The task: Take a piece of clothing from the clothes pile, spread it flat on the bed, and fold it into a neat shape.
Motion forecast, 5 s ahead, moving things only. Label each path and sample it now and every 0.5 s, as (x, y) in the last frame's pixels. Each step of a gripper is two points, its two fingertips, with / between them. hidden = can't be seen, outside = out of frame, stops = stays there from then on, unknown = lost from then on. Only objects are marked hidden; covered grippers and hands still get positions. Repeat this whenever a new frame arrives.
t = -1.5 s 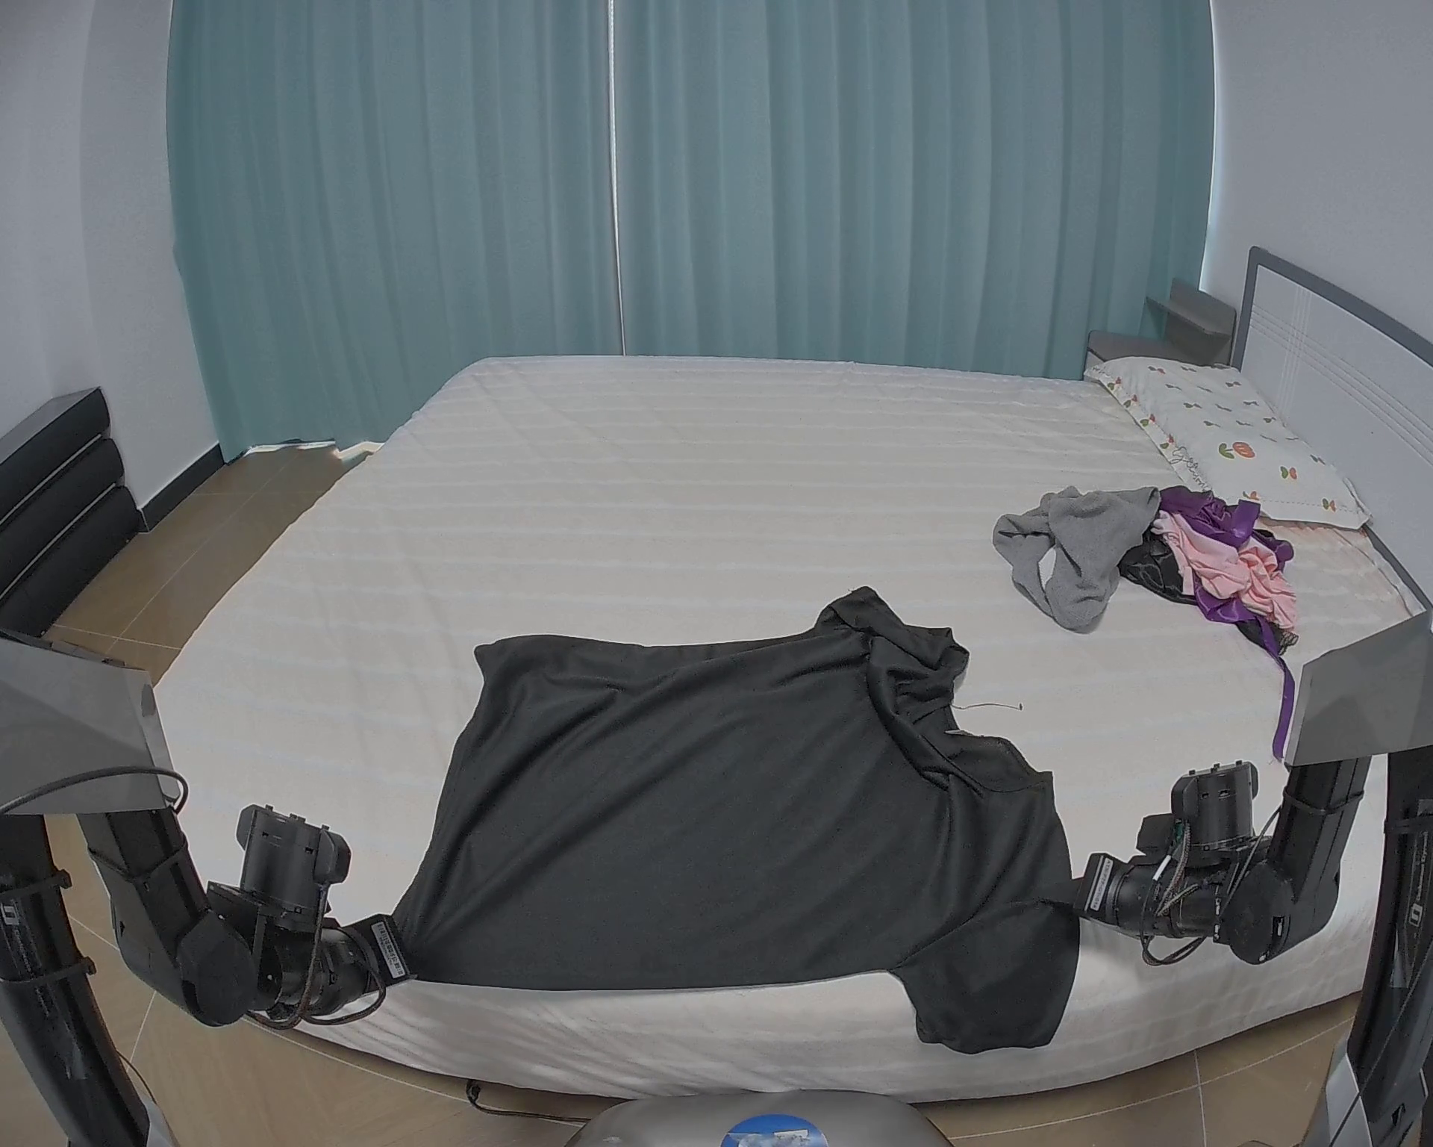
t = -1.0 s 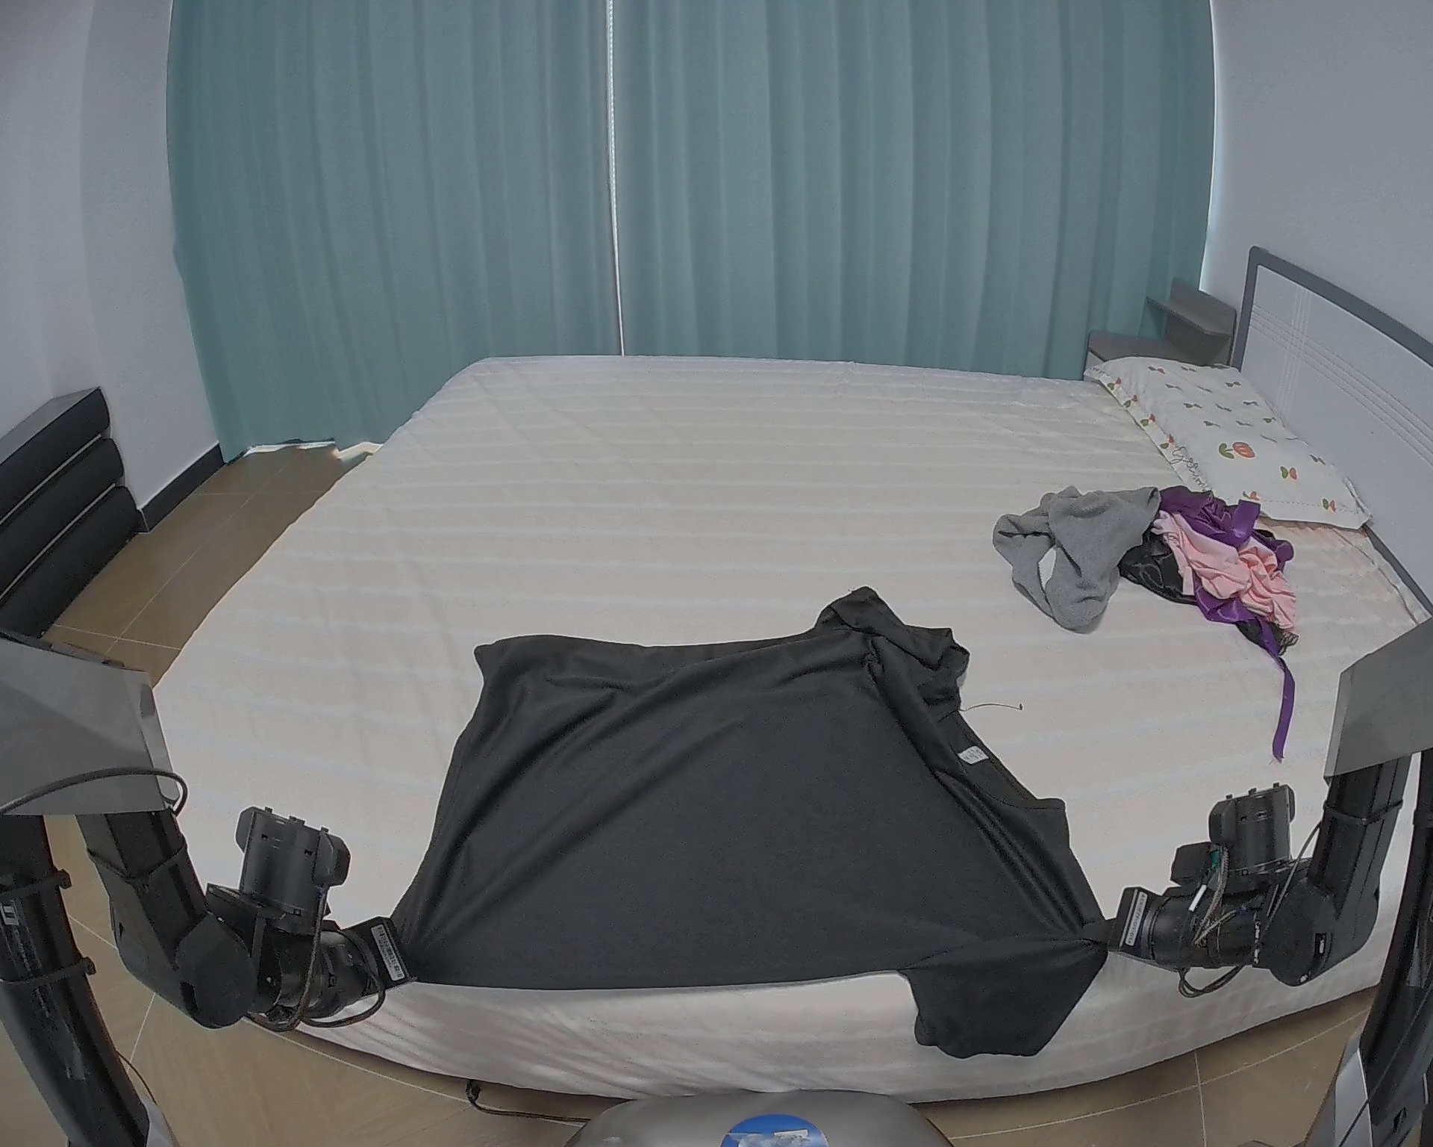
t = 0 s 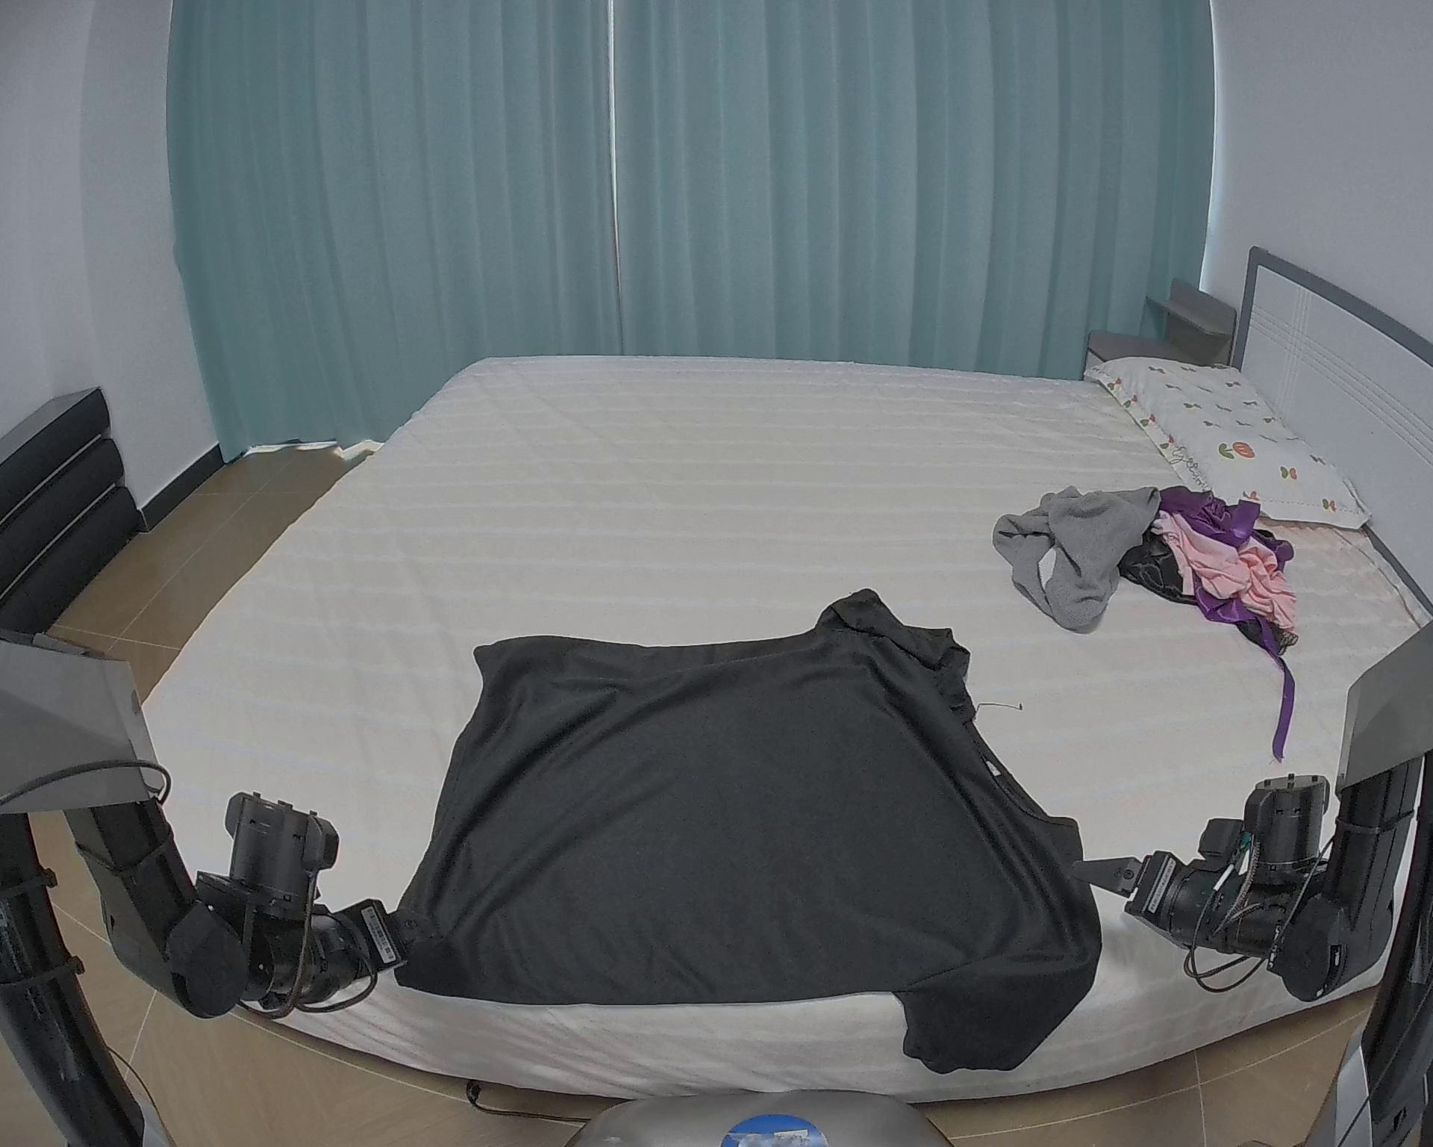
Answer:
black T-shirt: (759, 827) (766, 827) (773, 827) (777, 838) (777, 851) (777, 865) (777, 876) (777, 876) (776, 873) stops
robot's left gripper: (338, 966)/(425, 932) (329, 931)/(413, 889) (329, 926)/(413, 883) (329, 916)/(410, 870) (353, 902)/(421, 838) (383, 816)/(437, 739) (435, 688)/(485, 616) (465, 704)/(514, 641) (493, 710)/(528, 667) (490, 667)/(494, 663) (485, 642)/(489, 638)
robot's right gripper: (1076, 866)/(1129, 903) (1088, 837)/(1136, 878) (1091, 832)/(1139, 874) (1094, 826)/(1142, 867) (1092, 828)/(1141, 870) (1090, 831)/(1138, 872) (1081, 836)/(1129, 879) (1068, 850)/(1117, 892) (1065, 850)/(1115, 892) (1046, 802)/(1094, 846) (986, 702)/(1039, 749)

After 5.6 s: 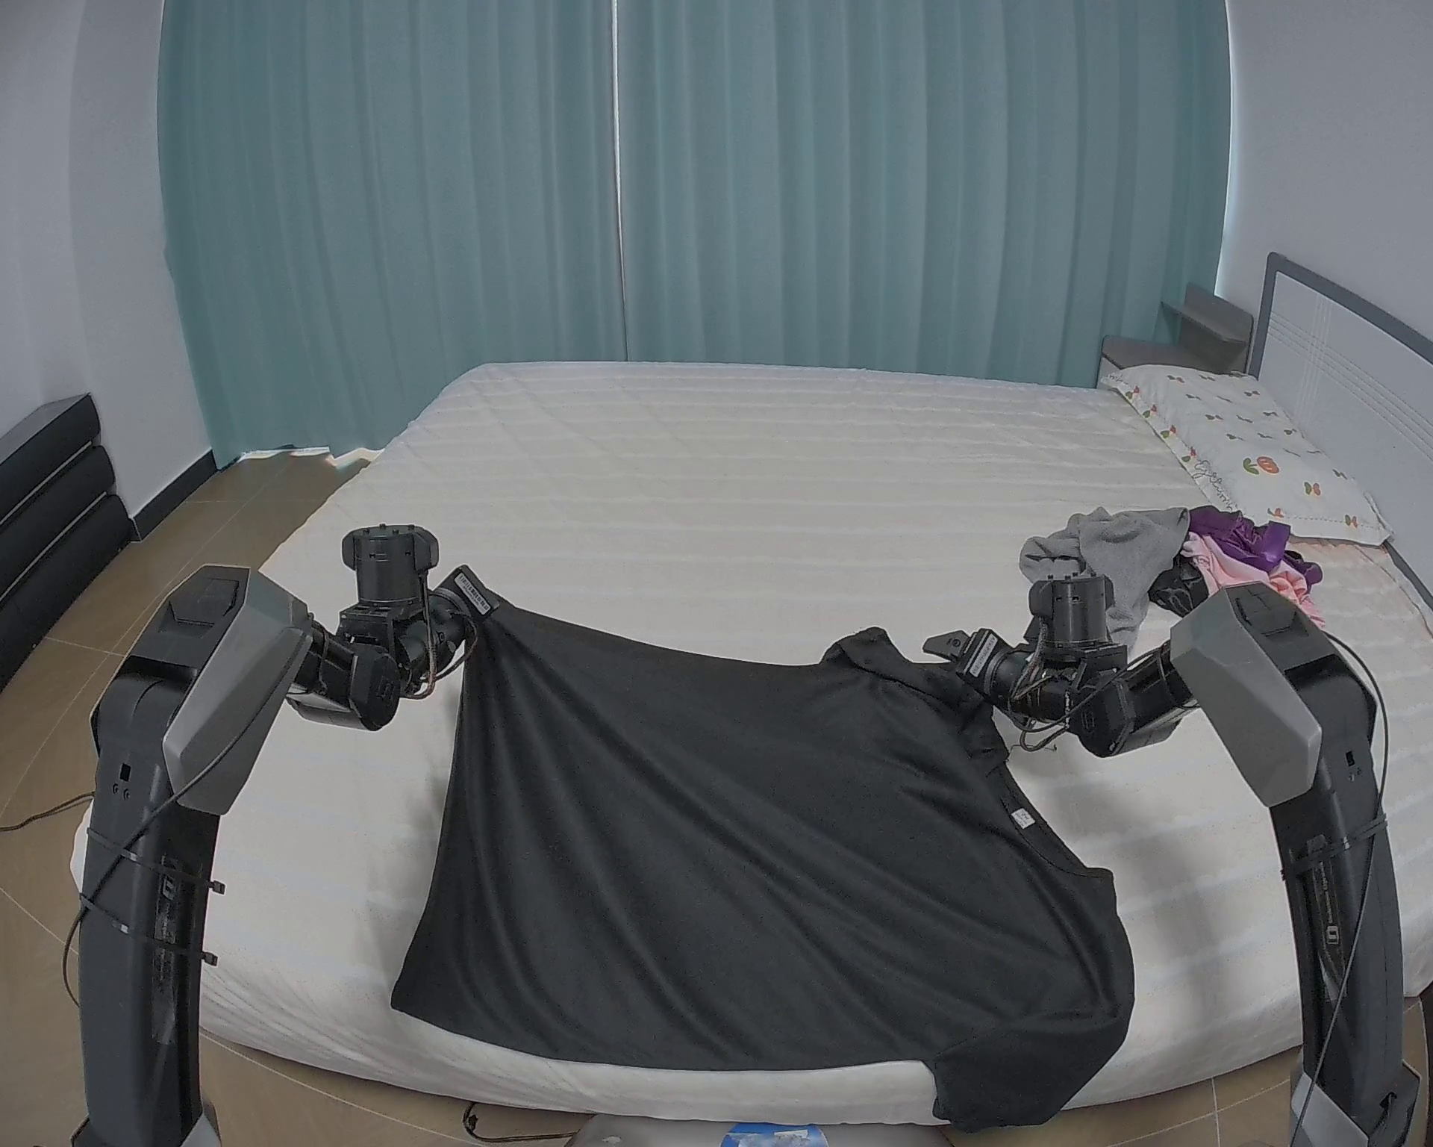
robot's left gripper: (470, 606)/(473, 603) (469, 607)/(473, 604) (456, 609)/(460, 605) (454, 618)/(457, 615) (456, 608)/(460, 605) (468, 612)/(472, 608) (445, 654)/(501, 602) (418, 703)/(473, 644) (414, 718)/(470, 655) (414, 729)/(470, 666) (409, 729)/(466, 665)
robot's right gripper: (929, 643)/(986, 691) (931, 648)/(988, 694) (943, 654)/(999, 702) (955, 681)/(958, 684) (982, 602)/(985, 605) (992, 617)/(996, 620) (986, 591)/(1033, 640) (992, 623)/(1044, 669) (1013, 671)/(1017, 674) (1024, 632)/(1027, 635) (1017, 633)/(1035, 648)

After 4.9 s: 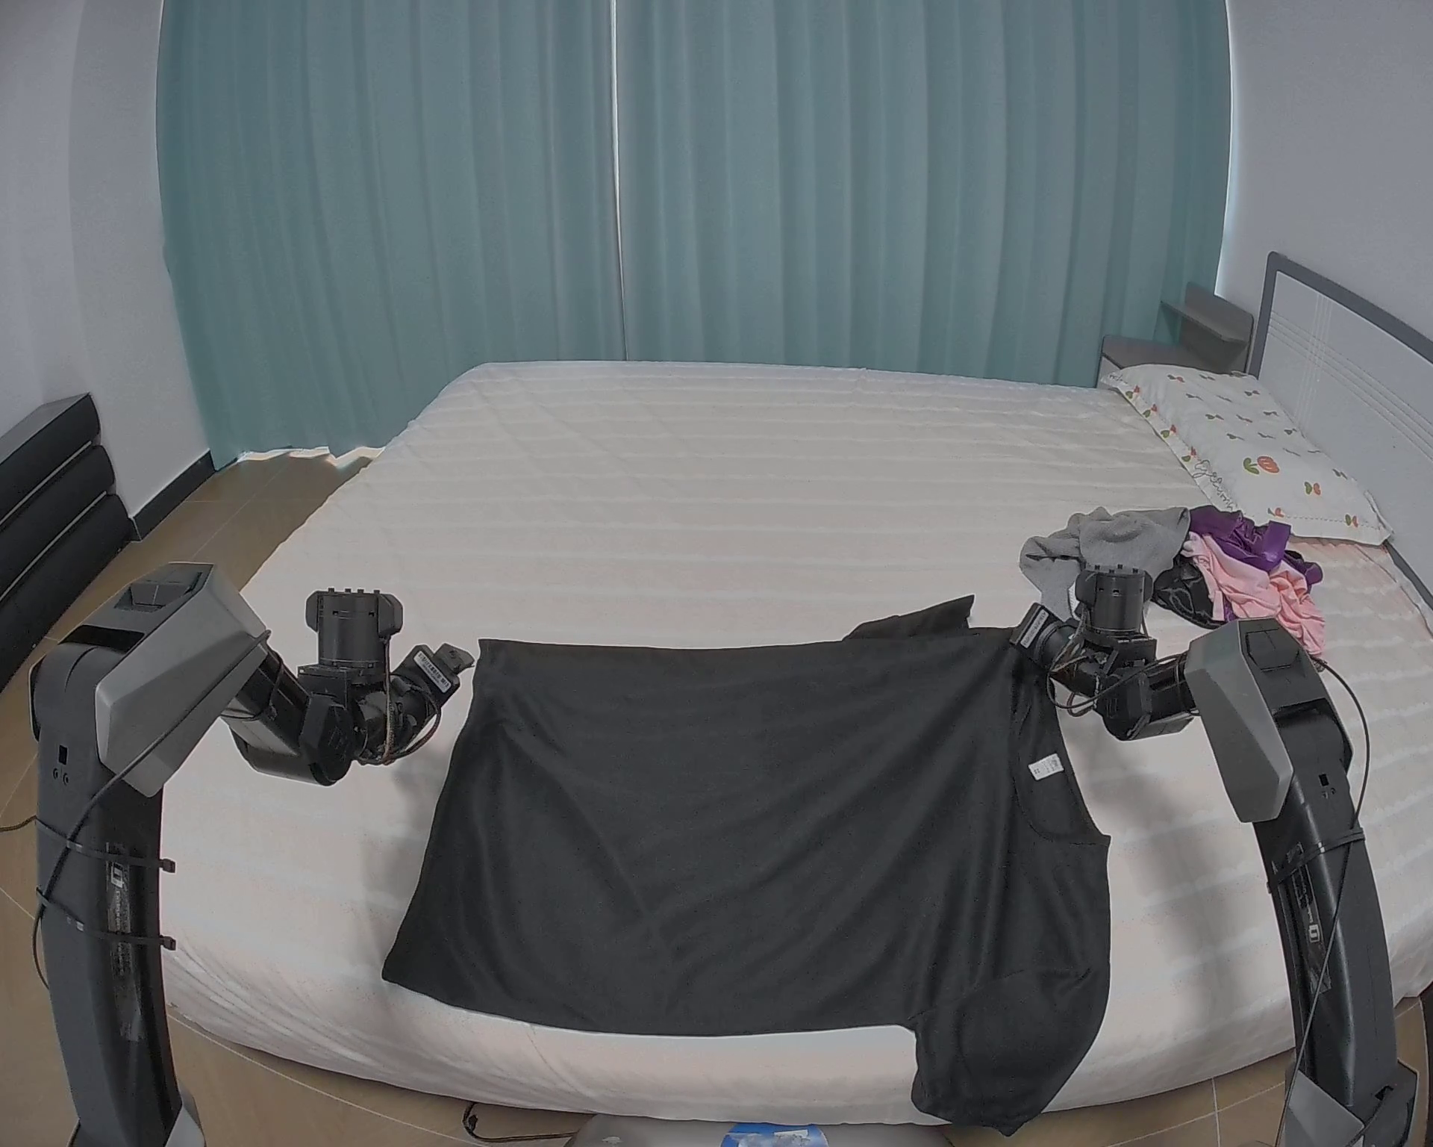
black T-shirt: (766, 840) (766, 840) (766, 820) (766, 784) stops
robot's left gripper: (411, 729)/(467, 665) (400, 733)/(458, 667) (389, 783)/(451, 716) (394, 897)/(455, 828) (402, 918)/(456, 843) (393, 925)/(460, 866) (415, 897)/(436, 881) (403, 925)/(407, 922) stops
robot's right gripper: (1024, 628)/(1030, 633) (1018, 627)/(1072, 673) (1052, 700)/(1105, 750) (1084, 790)/(1128, 841) (1084, 817)/(1127, 868) (1079, 822)/(1123, 872) (1073, 820)/(1118, 867) (1053, 841)/(1101, 886) (1030, 856)/(1080, 898) (1043, 863)/(1096, 900) (1069, 854)/(1072, 856)

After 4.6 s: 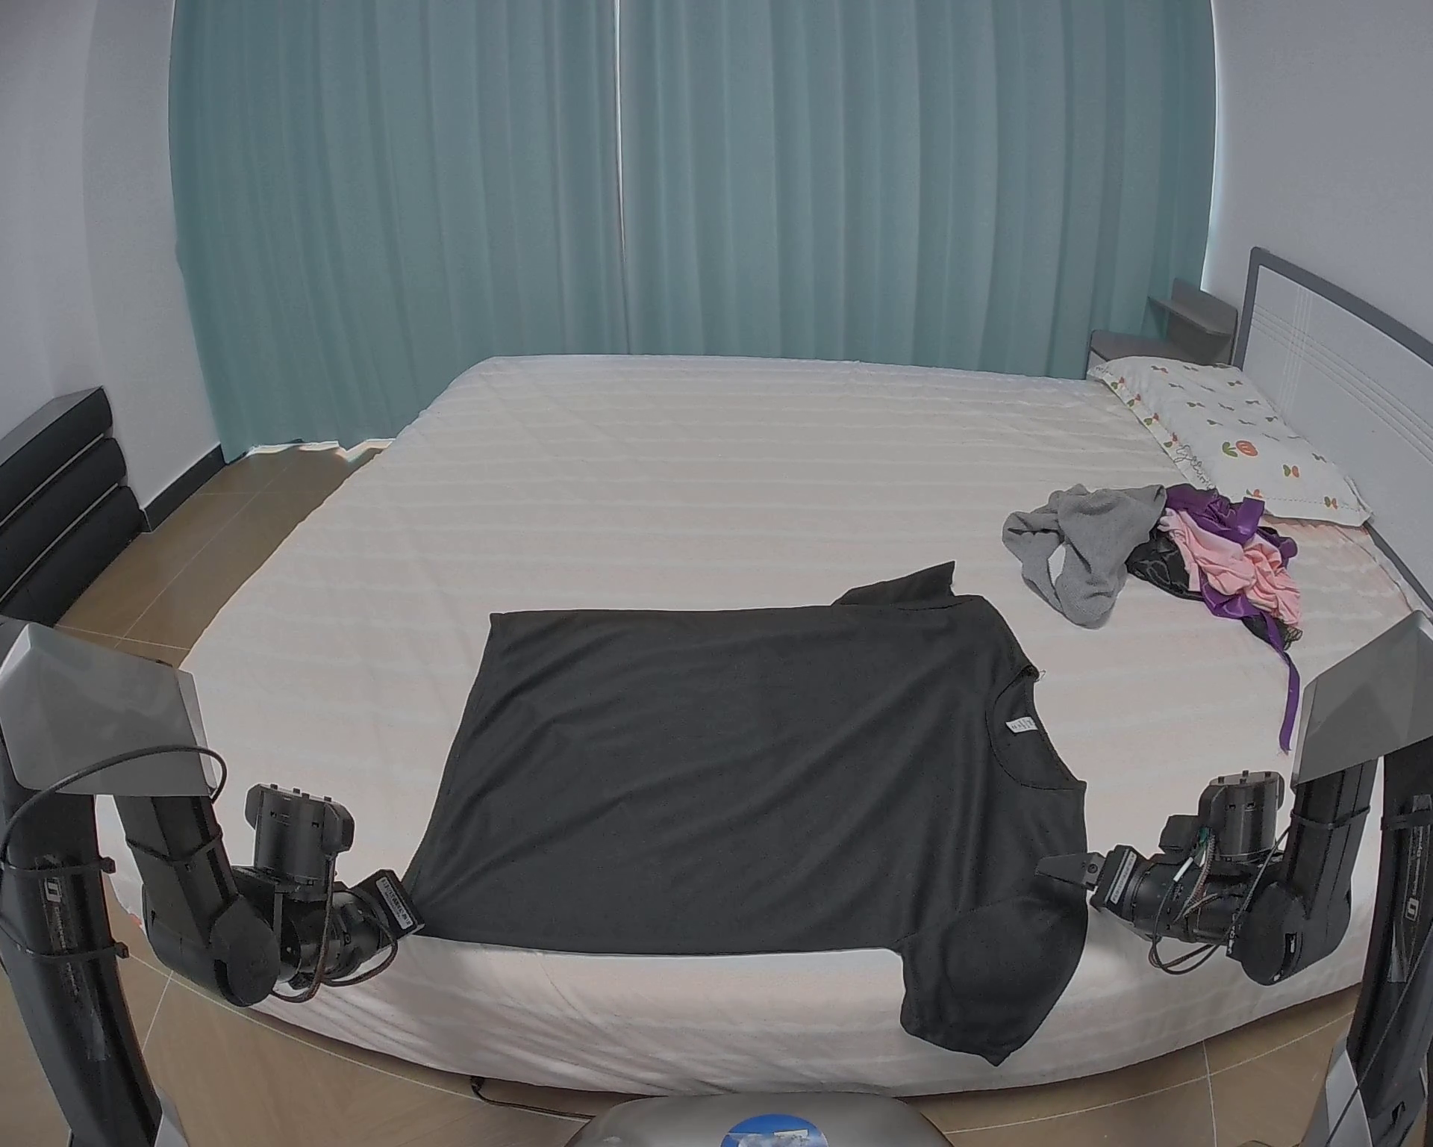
black T-shirt: (761, 780) (760, 776) (759, 773) (759, 773) (759, 773) (759, 773) (763, 776) (764, 784) (757, 800) (757, 818) (761, 833)
robot's left gripper: (397, 920)/(401, 917) (399, 922)/(403, 920) (401, 920)/(406, 917) (405, 922)/(409, 919) (404, 922)/(408, 920) (402, 921)/(407, 918) (402, 921)/(407, 919) (395, 938)/(400, 935) (369, 957)/(374, 955) (364, 979)/(369, 978) (361, 989)/(366, 988)
robot's right gripper: (1043, 862)/(1093, 898) (1075, 838)/(1077, 840) (1063, 812)/(1068, 816) (1051, 826)/(1103, 860) (1032, 907)/(1086, 926) (1012, 914)/(1065, 932) (1061, 926)/(1064, 927) (1090, 948)/(1093, 949) (1100, 974)/(1103, 975) (1110, 999)/(1113, 999) (1121, 1023)/(1124, 1023)

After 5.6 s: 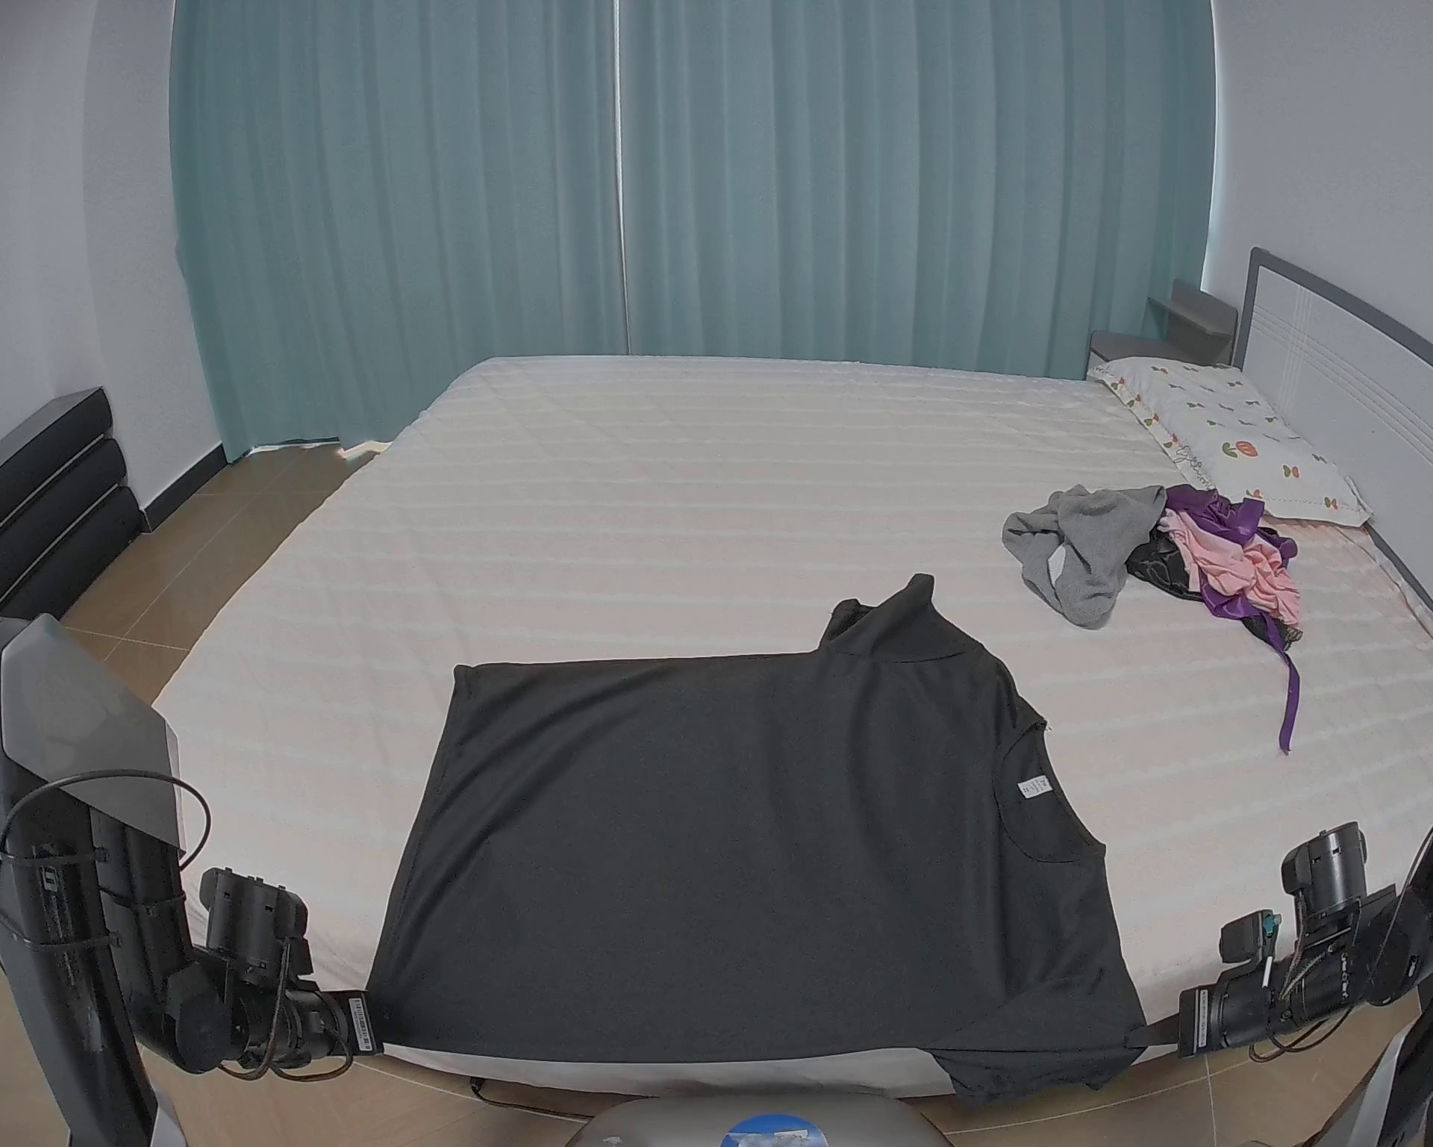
black T-shirt: (764, 856) (764, 832) (764, 809) (759, 793) stops
robot's left gripper: (358, 1026)/(364, 1026) (351, 953)/(356, 952) (361, 865)/(366, 863) (356, 816)/(361, 814) (348, 818)/(353, 816) (372, 807)/(377, 805) (395, 811)/(400, 809) (404, 806)/(409, 803) (406, 807)/(411, 804) (382, 826)/(454, 787) (347, 828)/(408, 760)
robot's right gripper: (1131, 1036)/(1135, 1035) (1143, 970)/(1146, 970) (1142, 875)/(1146, 875) (1131, 843)/(1135, 844) (1134, 847)/(1137, 848) (1108, 814)/(1112, 815) (1077, 807)/(1081, 808) (1076, 786)/(1079, 787) (1073, 792)/(1077, 793) (1036, 776)/(1099, 804) (1077, 796)/(1132, 846)

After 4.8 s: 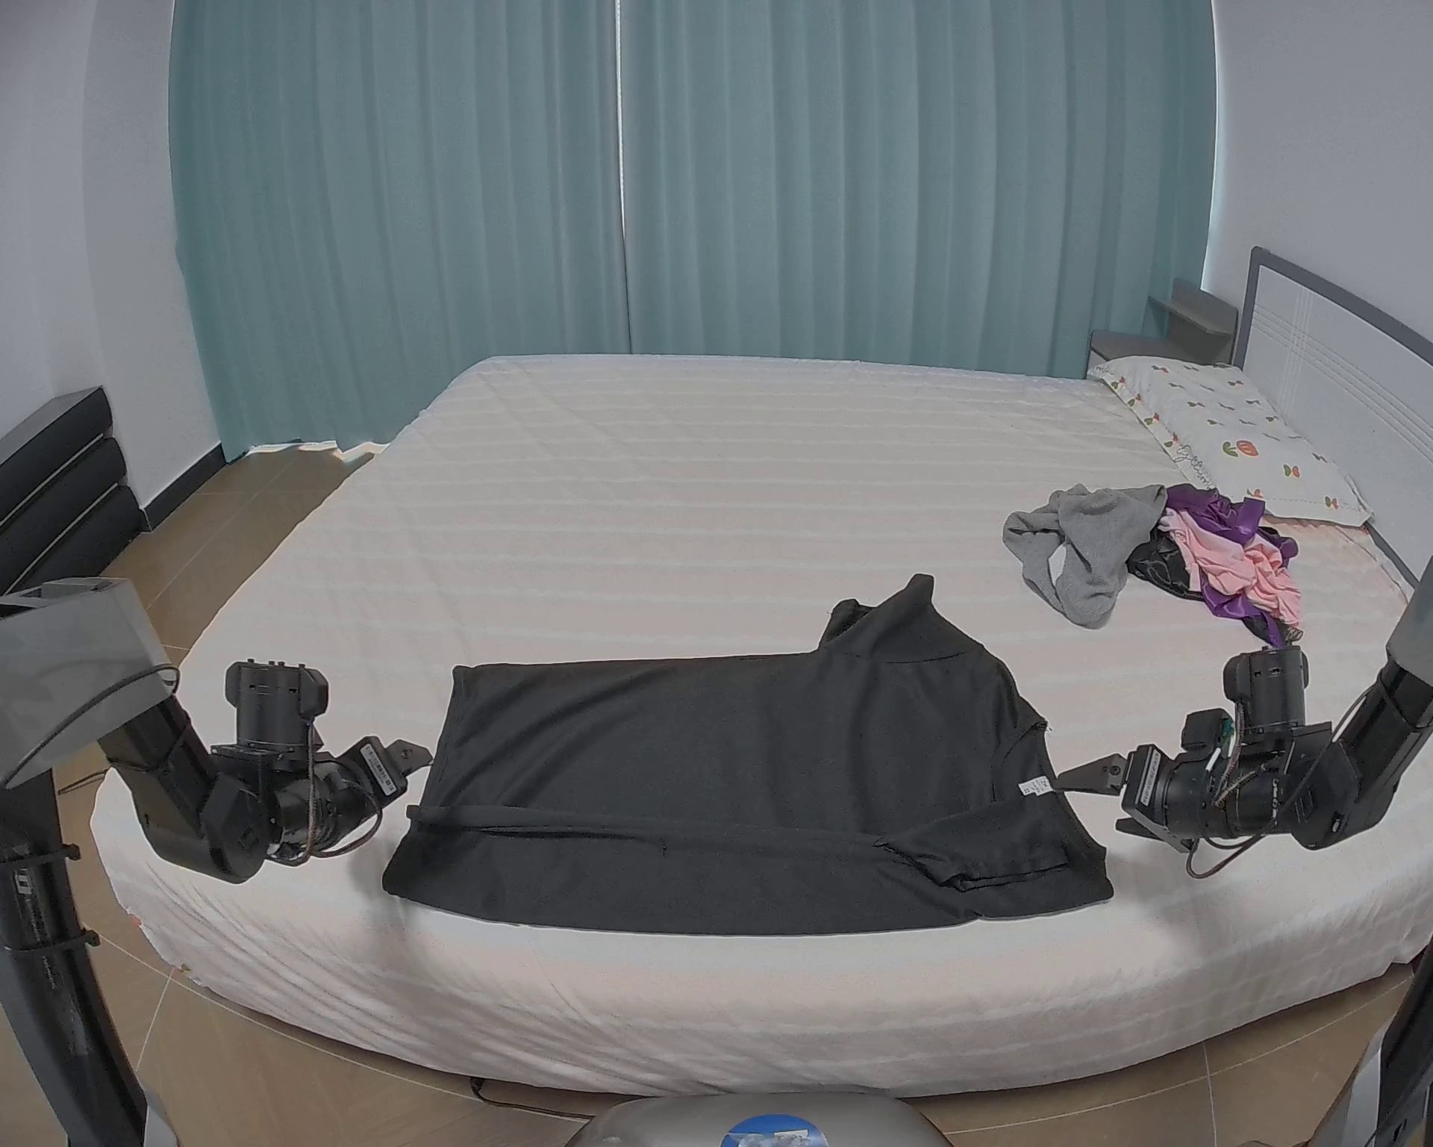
black T-shirt: (759, 786) (759, 806) (759, 831) (771, 815) (783, 798) (790, 788) stops
robot's left gripper: (353, 813)/(425, 762) (362, 856)/(416, 780) (370, 861)/(415, 778) (379, 878)/(423, 795) (387, 888)/(433, 805) (398, 898)/(446, 817) stops
robot's right gripper: (1061, 780)/(1120, 821) (1081, 802)/(1133, 854) (1069, 836)/(1122, 885) (1041, 862)/(1098, 912) (1029, 850)/(1089, 895) (1024, 821)/(1070, 866) (1016, 817)/(1054, 875) (1016, 817)/(1056, 874) (1017, 828)/(1059, 887) (1020, 821)/(1064, 881) (1042, 846)/(1045, 850)

